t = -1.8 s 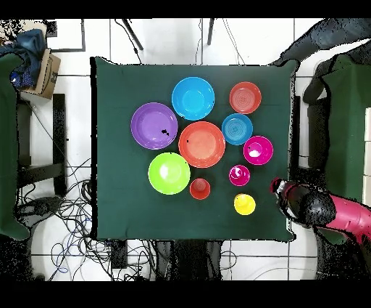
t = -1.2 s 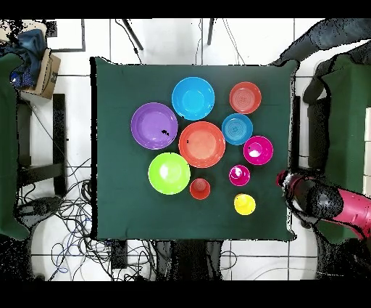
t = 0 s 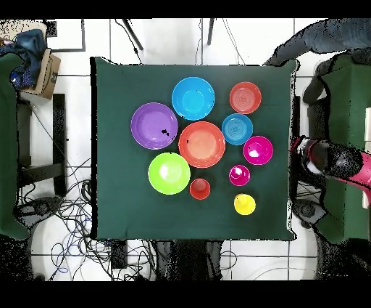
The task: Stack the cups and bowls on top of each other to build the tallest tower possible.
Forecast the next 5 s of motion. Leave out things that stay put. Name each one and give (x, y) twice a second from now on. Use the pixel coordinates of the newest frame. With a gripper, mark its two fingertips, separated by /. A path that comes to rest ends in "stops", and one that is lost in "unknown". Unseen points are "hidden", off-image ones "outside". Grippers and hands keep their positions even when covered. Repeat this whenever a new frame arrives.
gripper: (295, 144)/(304, 150) (295, 134)/(304, 140) (285, 128)/(295, 133) (274, 121)/(283, 126) (265, 116)/(275, 121) (260, 114)/(269, 119) (256, 112)/(266, 117) (254, 112)/(264, 116) (255, 111)/(265, 116) (258, 108)/(268, 113) (257, 107)/(267, 112)

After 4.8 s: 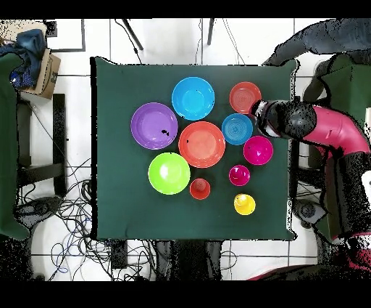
gripper: (257, 107)/(267, 112) (254, 106)/(265, 111) (254, 103)/(264, 108) (252, 103)/(262, 108) (248, 102)/(258, 107) (247, 101)/(256, 107) (245, 101)/(254, 107) (243, 100)/(252, 105) (240, 101)/(249, 106) (238, 107)/(246, 113) (237, 107)/(245, 112)

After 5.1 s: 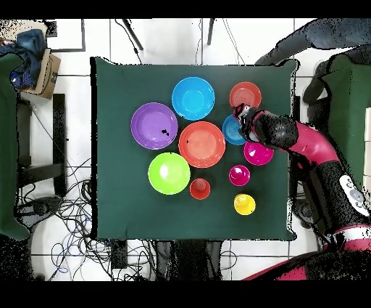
gripper: (237, 107)/(245, 112) (233, 110)/(241, 115) (230, 114)/(238, 119) (228, 115)/(237, 120) (223, 117)/(232, 121) (223, 120)/(233, 123) (221, 125)/(230, 128) (219, 130)/(228, 133) (219, 129)/(228, 132) (224, 129)/(227, 130) (224, 129)/(227, 130)

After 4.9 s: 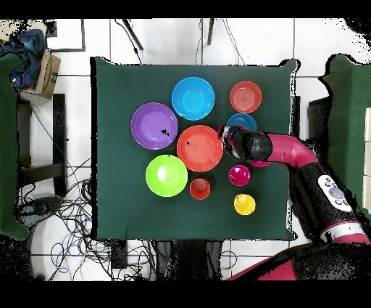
small blue bowl: (241, 128) (242, 129) (246, 130) (249, 136) (250, 136) (253, 136) (261, 128) (269, 116) (265, 126) (260, 138) (258, 145)
magenta bowl: (260, 153) (260, 153) (262, 155) (264, 159) (265, 161) stops
gripper: (224, 129)/(227, 130) (226, 129)/(228, 129) (230, 128)/(231, 128) (235, 128)/(235, 128) (237, 129)/(237, 129) (238, 130)/(238, 130) (248, 116)/(248, 116) (257, 105)/(257, 105) (253, 116)/(253, 116) (247, 130)/(247, 130) (244, 137)/(244, 137)

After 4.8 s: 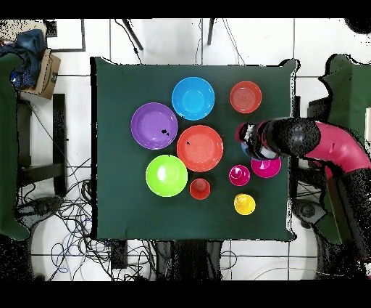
small blue bowl: (259, 144) (256, 147) (259, 155) (262, 160) (266, 163) (268, 166) (267, 169) (271, 170) (280, 175) (282, 176) (284, 177)
gripper: (245, 135)/(245, 135) (242, 141)/(242, 141) (244, 148)/(244, 148) (246, 158)/(246, 158) (250, 161)/(250, 161) (252, 164)/(252, 164) (249, 169)/(249, 169) (253, 170)/(253, 170) (263, 174)/(263, 174) (266, 176)/(266, 176) (266, 176)/(266, 176)

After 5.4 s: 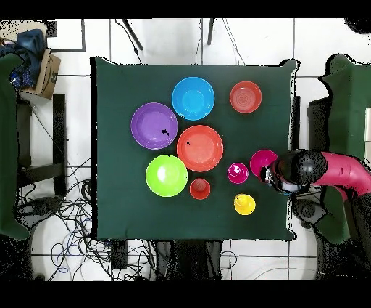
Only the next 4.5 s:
small blue bowl: (285, 177) (288, 176) (289, 174) (290, 171) (290, 166) (287, 160) (283, 155) (278, 155) (271, 155) (263, 155)
gripper: (267, 177)/(267, 177) (270, 176)/(270, 176) (272, 173)/(272, 173) (273, 170)/(273, 170) (272, 165)/(272, 165) (270, 157)/(270, 157) (267, 153)/(267, 153) (261, 150)/(261, 150) (257, 153)/(257, 153) (248, 154)/(248, 154)

